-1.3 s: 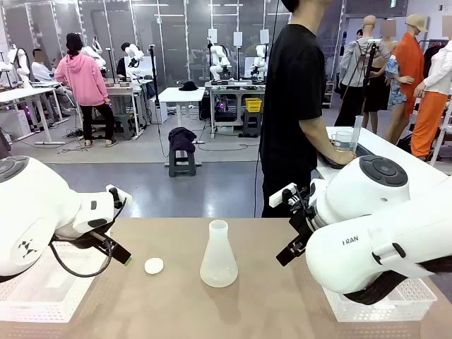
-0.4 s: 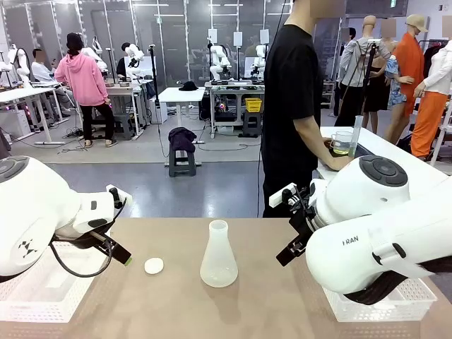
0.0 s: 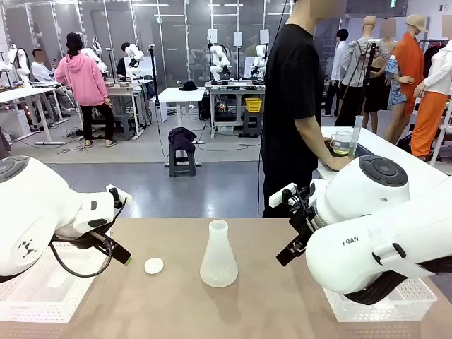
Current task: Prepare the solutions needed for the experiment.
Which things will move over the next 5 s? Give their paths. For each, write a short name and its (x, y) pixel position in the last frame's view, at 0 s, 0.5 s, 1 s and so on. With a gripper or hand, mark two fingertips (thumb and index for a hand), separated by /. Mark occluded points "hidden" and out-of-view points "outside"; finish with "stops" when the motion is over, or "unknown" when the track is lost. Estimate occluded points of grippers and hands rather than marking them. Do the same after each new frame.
plastic graduated cylinder: (355, 138) (355, 138) (355, 138) (355, 138) (355, 138) (356, 137) (345, 132) (318, 135) (272, 139) (245, 143) (218, 147)
clear plastic beaker with handle: (343, 143) (343, 143) (343, 143) (343, 143) (343, 143) (344, 142) (348, 137) (336, 141) (303, 141) (275, 147) (247, 153)
hand on the left: (347, 160)/(355, 162) (347, 159)/(355, 161) (346, 158)/(355, 160) (346, 157)/(355, 159) (346, 146)/(355, 150) (354, 144)/(362, 148) (344, 139)/(350, 145) (316, 140)/(321, 143) (273, 143)/(274, 153) (248, 146)/(246, 157) (222, 149)/(218, 162)
hand on the right: (331, 139)/(332, 145) (332, 137)/(332, 143) (333, 136)/(333, 142) (334, 134)/(333, 141) (334, 132)/(335, 138) (335, 131)/(335, 137) (342, 125)/(340, 133) (337, 127)/(332, 133) (302, 129)/(309, 134) (280, 136)/(284, 143) (258, 143)/(258, 153)
robot's left gripper: (127, 262)/(105, 246) (127, 262)/(105, 246) (135, 258)/(111, 245) (146, 225)/(124, 223) (138, 200)/(128, 214) (140, 179)/(140, 208) (153, 182)/(152, 210) stops
robot's right gripper: (305, 243)/(282, 261) (305, 243)/(282, 261) (290, 239)/(265, 255) (281, 216)/(253, 221) (275, 216)/(254, 202) (268, 211)/(256, 181) (269, 214)/(259, 184) (270, 216)/(259, 186) (277, 216)/(264, 190) (336, 204)/(316, 206) (367, 189)/(350, 202)

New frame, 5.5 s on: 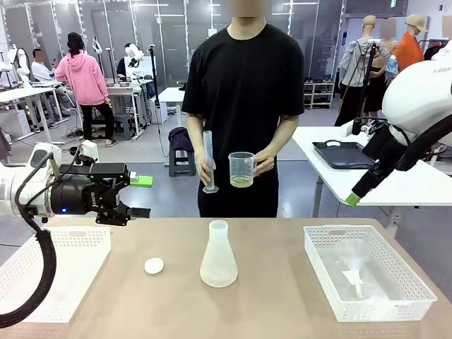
plastic graduated cylinder: (209, 162) (197, 174) (180, 182) (170, 187) (166, 189) (167, 189) (174, 188) (181, 187) (186, 185) (188, 184) (192, 184)
clear plastic beaker with handle: (242, 169) (249, 182) (240, 186) (236, 188) (235, 189) (238, 190) (240, 190) (241, 189) (243, 189) (244, 189) (248, 188)
hand on the left: (215, 165)/(210, 180) (204, 177)/(198, 194) (187, 185)/(182, 202) (178, 190)/(173, 207) (174, 192)/(170, 210) (176, 193)/(172, 210) (183, 191)/(179, 209) (190, 190)/(185, 208) (195, 189)/(190, 206) (196, 188)/(191, 205) (199, 188)/(195, 206)
hand on the right: (254, 158)/(255, 167) (256, 167)/(263, 172) (244, 171)/(254, 175) (237, 173)/(250, 177) (236, 174)/(248, 177) (238, 174)/(251, 177) (240, 174)/(253, 177) (243, 174)/(255, 177) (245, 174)/(257, 177) (246, 174)/(258, 178) (249, 174)/(262, 177)
robot's right gripper: (366, 189)/(350, 202) (366, 188)/(355, 204) (368, 188)/(367, 206) (368, 188)/(367, 206) (360, 199)/(366, 218) (357, 219)/(366, 237) (352, 237)/(362, 253) (352, 249)/(361, 263) (357, 253)/(362, 259) (359, 254)/(360, 255) (359, 251)/(360, 252)

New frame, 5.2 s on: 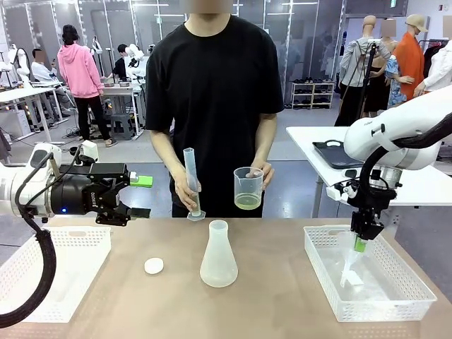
clear plastic funnel: (355, 251) (367, 219) (378, 192) (380, 187) (382, 184) (353, 161) (294, 130) (250, 132) (237, 140) (237, 140) (231, 154)
robot's right gripper: (358, 250)/(358, 251) (357, 223)/(358, 224) (387, 188)/(387, 189) (385, 187)/(385, 189) (387, 186)/(388, 187) (365, 164)/(365, 166) (298, 123)/(299, 125) (249, 129)/(251, 132) (246, 134)/(248, 136) (246, 134)/(248, 136) (236, 150)/(238, 152)

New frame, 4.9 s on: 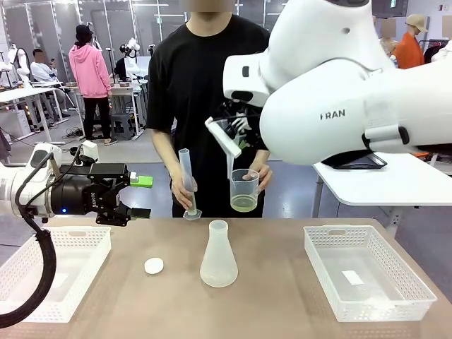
clear plastic funnel: (232, 148) (226, 177) (225, 191) (221, 196) (218, 201) (215, 209) (214, 215) stops
hand on the right: (246, 176)/(259, 178) (245, 177)/(258, 179) (246, 177)/(259, 179) (246, 177)/(259, 179) (246, 177)/(258, 179) (246, 178)/(258, 180) (246, 178)/(258, 180) (246, 178)/(259, 180) (248, 176)/(260, 179) (249, 172)/(260, 177) (251, 167)/(261, 175)
robot's right gripper: (239, 143)/(241, 145) (233, 171)/(235, 173) (233, 186)/(235, 188) (229, 191)/(231, 193) (227, 198)/(228, 200) (225, 203)/(227, 205) (222, 199)/(232, 211) (222, 197)/(234, 211) (233, 188)/(245, 202) (300, 175)/(312, 190) (328, 172)/(341, 187)

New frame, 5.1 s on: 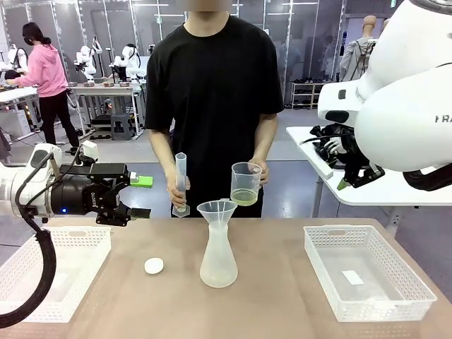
plastic graduated cylinder: (181, 185) (181, 184) (178, 180) (176, 185) (175, 187) (174, 184) (174, 184) (173, 182) (173, 180) (172, 177) (175, 175)
hand on the left: (189, 186)/(185, 202) (187, 181)/(184, 198) (178, 173)/(174, 191) (180, 179)/(172, 194) (182, 180)/(170, 194) (182, 179)/(169, 191) (180, 177)/(168, 191) (181, 176)/(167, 189) (181, 174)/(167, 187) (181, 172)/(167, 184) (184, 171)/(168, 181)
hand on the right: (251, 167)/(261, 174) (253, 163)/(264, 170) (255, 155)/(263, 160) (249, 158)/(256, 161) (242, 160)/(249, 162) (235, 163)/(241, 165) (233, 164)/(239, 165) (234, 160)/(239, 162) (232, 158)/(237, 160) (230, 157)/(235, 158) (221, 158)/(222, 159)
robot's right gripper: (327, 172)/(340, 187) (326, 172)/(339, 187) (328, 174)/(341, 189) (379, 206)/(387, 219) (358, 221)/(355, 221) (337, 220)/(330, 209) (332, 219)/(327, 204) (322, 216)/(320, 196) stops

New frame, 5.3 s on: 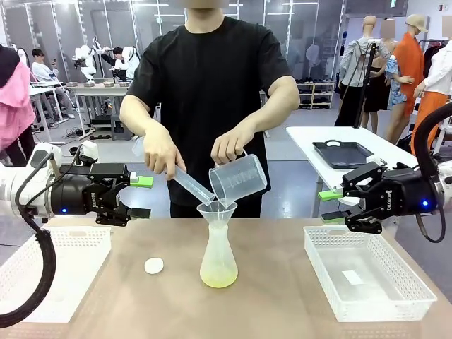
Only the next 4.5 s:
plastic graduated cylinder: (177, 174) (176, 176) (175, 177) (174, 177) (175, 178) (185, 177) (261, 162) (319, 205) (333, 222) (333, 225)
clear plastic beaker with handle: (239, 179) (242, 177) (248, 177) (256, 180) (260, 181) (263, 180) (330, 190) (362, 228) (365, 243) (364, 244)
hand on the left: (186, 170)/(169, 179) (184, 171)/(170, 183) (182, 173)/(171, 185) (179, 175)/(172, 184) (181, 176)/(176, 185) (190, 174)/(186, 184) (264, 160)/(268, 174) (323, 197)/(321, 213) (338, 222)/(332, 235) (263, 209)/(256, 220)
hand on the right: (215, 158)/(215, 160) (228, 153)/(230, 156) (239, 155)/(244, 157) (249, 160)/(257, 162) (256, 163)/(264, 164) (263, 161)/(272, 162) (322, 169)/(334, 172) (361, 205)/(372, 209) (370, 219)/(383, 224) (325, 208)/(336, 212)
robot's right gripper: (322, 217)/(320, 197) (322, 217)/(320, 197) (322, 218)/(320, 197) (322, 218)/(320, 198) (312, 215)/(307, 197) (281, 195)/(272, 182) (282, 194)/(273, 181) (281, 194)/(273, 181) (257, 174)/(246, 166) (255, 178)/(244, 176)

